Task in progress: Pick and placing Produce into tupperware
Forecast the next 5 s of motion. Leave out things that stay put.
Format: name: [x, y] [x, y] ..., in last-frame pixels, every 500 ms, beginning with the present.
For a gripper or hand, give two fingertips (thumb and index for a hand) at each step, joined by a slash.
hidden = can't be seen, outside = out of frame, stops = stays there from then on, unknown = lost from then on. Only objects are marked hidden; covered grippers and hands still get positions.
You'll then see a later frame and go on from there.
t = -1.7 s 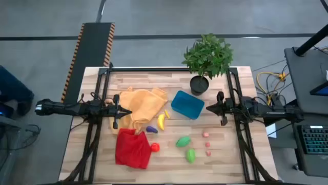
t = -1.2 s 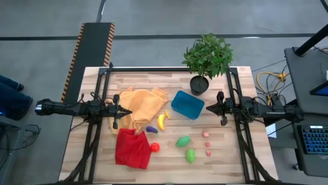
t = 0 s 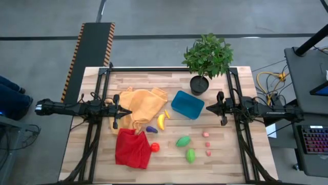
robot's left gripper: [132, 113]/[132, 113] [132, 113]/[132, 113] [132, 113]/[132, 113] [132, 113]/[132, 113] [132, 113]/[132, 113] [132, 113]/[132, 113] [132, 113]/[132, 113] [131, 107]/[131, 107] [133, 101]/[133, 103] [144, 104]/[144, 109] [145, 105]/[145, 111]
robot's right gripper: [206, 108]/[206, 108] [206, 108]/[206, 108] [206, 108]/[206, 108] [206, 108]/[206, 108] [206, 108]/[206, 108] [206, 108]/[206, 108] [206, 108]/[206, 108] [213, 102]/[213, 101] [207, 104]/[206, 97] [206, 113]/[206, 105] [212, 127]/[212, 120]

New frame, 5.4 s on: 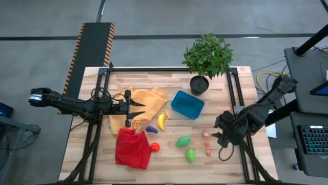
larger pink toy produce: [206, 135] [206, 135] hidden hidden hidden hidden hidden hidden [202, 104] [201, 102] hidden
robot's right gripper: [212, 135]/[214, 128] [209, 136]/[212, 129] [205, 139]/[207, 132] [203, 137]/[206, 130] [204, 137]/[207, 131] [204, 137]/[206, 131] [205, 135]/[206, 134] [198, 126]/[199, 124] [200, 107]/[202, 106] [199, 103]/[200, 101] [198, 104]/[199, 103]

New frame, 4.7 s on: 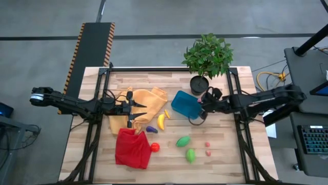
larger pink toy produce: [200, 101] hidden hidden hidden [195, 105] stops
robot's right gripper: [199, 102]/[200, 101] [198, 105]/[199, 103] [198, 104]/[200, 101] [197, 105]/[200, 101] [203, 123]/[205, 120] [208, 140]/[210, 137] [207, 153]/[209, 149] [206, 148]/[211, 142] [206, 147]/[211, 141] stops

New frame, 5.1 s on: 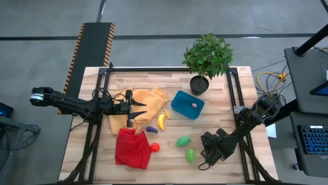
human hand on the right: outside outside outside outside outside outside [46, 16]/[50, 20] [42, 42]/[49, 44] [42, 98]/[51, 98] outside outside
robot's right gripper: [207, 144]/[210, 141] [207, 142]/[208, 141] [195, 122]/[197, 121] [196, 102]/[197, 100] [196, 104]/[198, 103] [197, 104]/[199, 103] [197, 105]/[199, 102] [197, 110]/[200, 107] [210, 142]/[211, 139] [214, 161]/[216, 157] [208, 160]/[212, 153]

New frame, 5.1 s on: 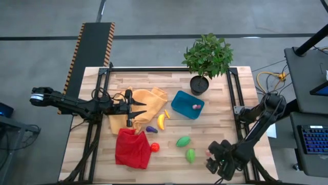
small pink toy produce: [208, 153] hidden hidden hidden hidden [203, 118] [202, 111] hidden hidden hidden hidden
robot's right gripper: [207, 160]/[212, 153] [207, 157]/[211, 152] [207, 155]/[211, 150] [208, 154]/[211, 150] [206, 147]/[207, 146] [202, 127]/[203, 126] [201, 111]/[202, 110] [200, 104]/[201, 103] [199, 105]/[200, 103] [199, 105]/[200, 102] [192, 108]/[193, 105]

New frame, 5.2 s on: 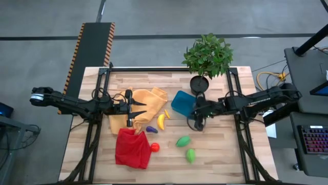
green oval toy produce: [183, 141] [183, 141] [183, 141] hidden hidden hidden hidden hidden [183, 111] [189, 95] [191, 99]
robot's right gripper: [187, 117]/[188, 114] [188, 138]/[185, 131] [186, 140]/[184, 128] [185, 148]/[182, 138] [185, 148]/[182, 139] [187, 146]/[184, 138] [187, 145]/[185, 138] [184, 135]/[183, 128] [183, 108]/[185, 101] [188, 101]/[192, 95] [191, 104]/[195, 99]

